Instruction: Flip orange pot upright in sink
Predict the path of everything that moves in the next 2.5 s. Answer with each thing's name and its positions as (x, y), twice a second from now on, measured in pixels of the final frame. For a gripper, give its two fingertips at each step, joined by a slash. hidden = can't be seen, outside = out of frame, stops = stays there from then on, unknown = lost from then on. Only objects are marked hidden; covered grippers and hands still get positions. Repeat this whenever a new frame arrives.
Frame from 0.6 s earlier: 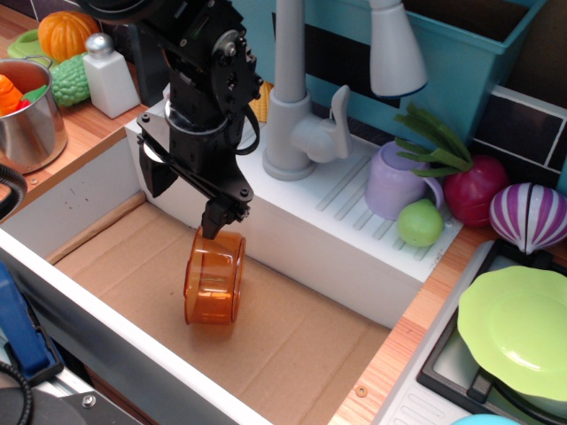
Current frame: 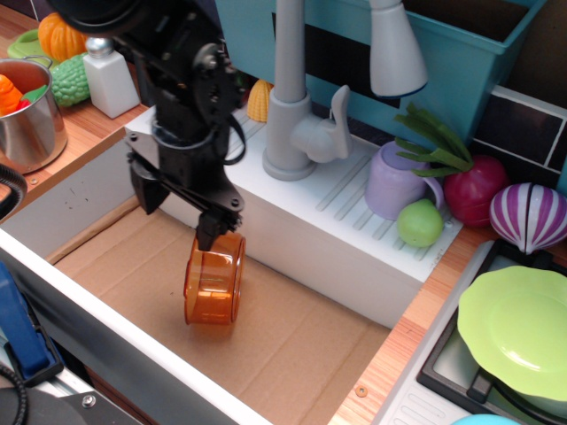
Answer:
translucent orange pot: (214, 276) (214, 276) (214, 276) (212, 276) (201, 275) (198, 273)
black robot gripper: (148, 213)/(205, 250) (143, 223)/(199, 247) (152, 234)/(209, 249) (179, 244)/(230, 255) (207, 275)/(231, 278) (205, 283)/(215, 284)

